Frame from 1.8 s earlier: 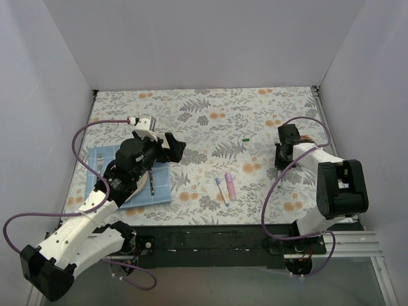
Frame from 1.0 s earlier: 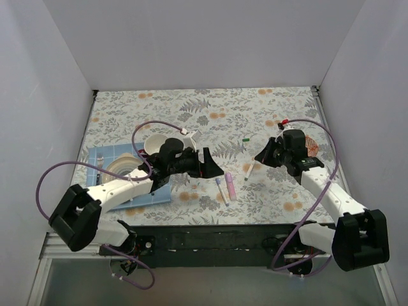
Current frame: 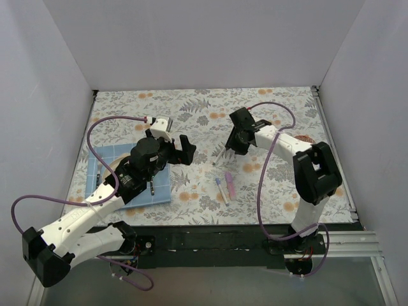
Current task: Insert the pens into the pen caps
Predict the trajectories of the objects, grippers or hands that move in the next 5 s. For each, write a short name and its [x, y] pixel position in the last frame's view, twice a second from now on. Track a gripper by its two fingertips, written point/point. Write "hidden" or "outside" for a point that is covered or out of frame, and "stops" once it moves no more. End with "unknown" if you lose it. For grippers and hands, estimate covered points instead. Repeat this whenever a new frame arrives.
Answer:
white pen with green tip: [219, 156] [213, 153] [213, 153] [212, 152] [213, 152] [216, 154] [221, 164] [224, 165] [220, 165] [215, 166] [214, 166]
robot's left gripper: [173, 141]/[195, 145] [172, 140]/[195, 145] [171, 141]/[194, 145] [171, 141]/[194, 146] [171, 141]/[194, 146] [173, 142]/[195, 147] [188, 164]/[205, 167] [196, 172]/[212, 173] [204, 163]/[218, 165] [199, 153]/[211, 164] [202, 160]/[205, 173]
robot's right gripper: [228, 149]/[235, 152] [217, 150]/[225, 153] [217, 151]/[223, 153] [212, 150]/[219, 152] [212, 150]/[217, 152] [218, 152]/[218, 152] [225, 163]/[225, 163] [221, 156]/[221, 156] [217, 158]/[217, 158] [225, 157]/[229, 158] [238, 155]/[245, 154]

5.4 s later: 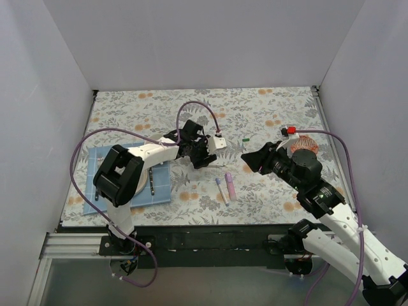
white pen with green tip: [214, 166] [214, 167] [214, 167] [213, 165] [218, 157] [219, 157] [217, 157] [215, 157] hidden hidden [201, 159]
robot's left gripper: [204, 155]/[207, 166] [205, 162]/[207, 169] [207, 169]/[208, 171] [205, 169]/[206, 171] [215, 159]/[216, 161] [217, 157]/[218, 159] [218, 159]/[222, 165] [221, 161]/[222, 163] [222, 161]/[224, 164] [220, 163]/[221, 165] [205, 155]/[207, 156]
robot's right gripper: [242, 155]/[248, 153] [247, 153]/[253, 152] [251, 154]/[257, 153] [241, 164]/[249, 165] [229, 155]/[237, 158] [222, 147]/[229, 149] [218, 146]/[219, 146] [215, 143]/[215, 143] [211, 146]/[212, 146] [211, 148]/[216, 145] [226, 136]/[235, 133]

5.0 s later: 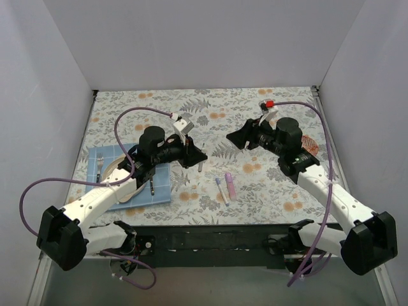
white pen with green tip: [201, 159] [203, 165] [206, 166] [205, 163] [205, 165] [205, 164] [205, 162] [204, 160] [200, 157] stops
robot's left gripper: [205, 155]/[207, 156] [208, 162]/[209, 163] [211, 163]/[212, 165] [210, 160]/[211, 162] [211, 163]/[211, 165] [209, 162]/[211, 165] [212, 167]/[214, 171] [212, 167]/[213, 169] [206, 161]/[207, 163] [206, 165]/[207, 167] [205, 164]/[206, 166]
robot's right gripper: [226, 136]/[235, 133] [218, 144]/[221, 139] [206, 155]/[209, 151] [207, 153]/[207, 153] [204, 154]/[205, 153] [202, 153]/[202, 153] [203, 149]/[203, 149] [205, 148]/[205, 148] [225, 134]/[233, 130] [237, 137]/[245, 134] [244, 139]/[249, 134]

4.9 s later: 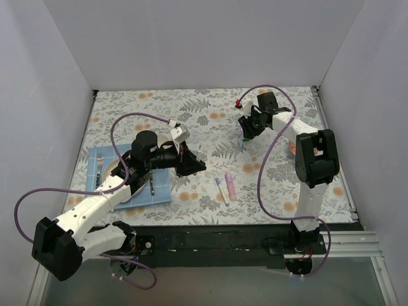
white pen with green tip: [198, 157] [198, 156] [198, 156] [197, 156] [193, 153] [192, 153] [196, 155] [199, 157] [209, 171] [211, 175] [209, 175]
small green pen cap: [245, 140] hidden hidden hidden hidden hidden hidden hidden hidden hidden [237, 167]
robot's left gripper: [205, 165]/[206, 167] [205, 163]/[206, 165] [205, 163]/[207, 165] [205, 162]/[206, 165] [199, 156]/[201, 159] [198, 155]/[200, 158] [199, 155]/[200, 158] [207, 162]/[208, 163] [224, 185]/[225, 186] [228, 190]/[230, 191] [218, 177]/[219, 179]
robot's right gripper: [244, 136]/[249, 131] [243, 142]/[247, 138] [245, 141]/[248, 137] [242, 142]/[242, 141] [240, 168]/[241, 168] [245, 176]/[247, 175] [246, 176]/[246, 176] [246, 177]/[246, 177] [245, 171]/[245, 171] [241, 163]/[241, 163] [236, 156]/[241, 154]

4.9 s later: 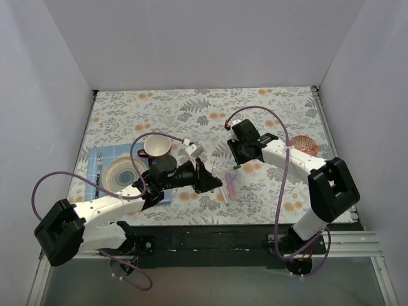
white pen with green tip: [213, 178] [200, 165] [192, 164] [191, 164] [190, 164] [194, 166] [201, 171] [207, 175] [214, 181] [218, 183] [221, 182]
small green pen cap: [237, 167] [237, 167] [237, 167] [237, 167] hidden hidden [241, 172] [246, 175] [243, 168] [234, 160] [227, 161]
robot's left gripper: [221, 182]/[223, 183] [208, 167]/[210, 170] [201, 166]/[203, 169] [200, 167]/[202, 169] [199, 166]/[201, 169] [198, 166]/[200, 168] [208, 177]/[210, 179] [216, 183]/[218, 184] [222, 187]/[224, 188] [226, 191]/[227, 192] [228, 190]/[229, 191]
robot's right gripper: [236, 161]/[240, 159] [241, 143]/[244, 145] [238, 157]/[242, 162] [237, 164]/[240, 168] [238, 168]/[241, 172] [241, 172]/[241, 172] [243, 172]/[243, 172] [248, 174]/[248, 174] [244, 165]/[244, 165] [235, 156]/[235, 156] [228, 157]/[228, 157]

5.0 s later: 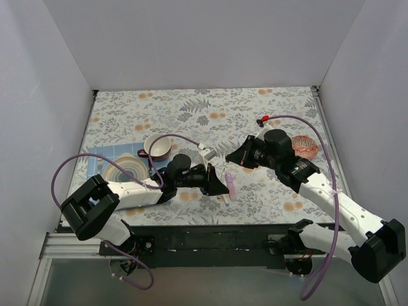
white pen with green tip: [221, 182] [222, 182] [222, 183] [222, 182] [223, 184] [223, 185] [222, 172] [221, 171] [221, 175] stops
small green pen cap: [228, 161] [224, 166] [225, 169] [226, 165] [226, 171] [226, 172] [224, 159] [222, 159] [223, 161] [223, 161] hidden
robot's left gripper: [228, 190]/[229, 191] [228, 190]/[230, 191] [229, 191]/[230, 192] [229, 190]/[230, 191] [229, 190]/[230, 192] [229, 193]/[230, 194] [230, 178]/[231, 181] [229, 178]/[229, 181] [229, 182]/[229, 185] stops
robot's right gripper: [228, 157]/[228, 157] [224, 162]/[224, 162] [225, 165]/[225, 165] [226, 161]/[226, 161] [226, 168]/[226, 168] [225, 173]/[225, 173] [221, 171]/[225, 166] [220, 164]/[225, 156] [218, 161]/[221, 155] [218, 162]/[220, 156] [219, 162]/[219, 162]

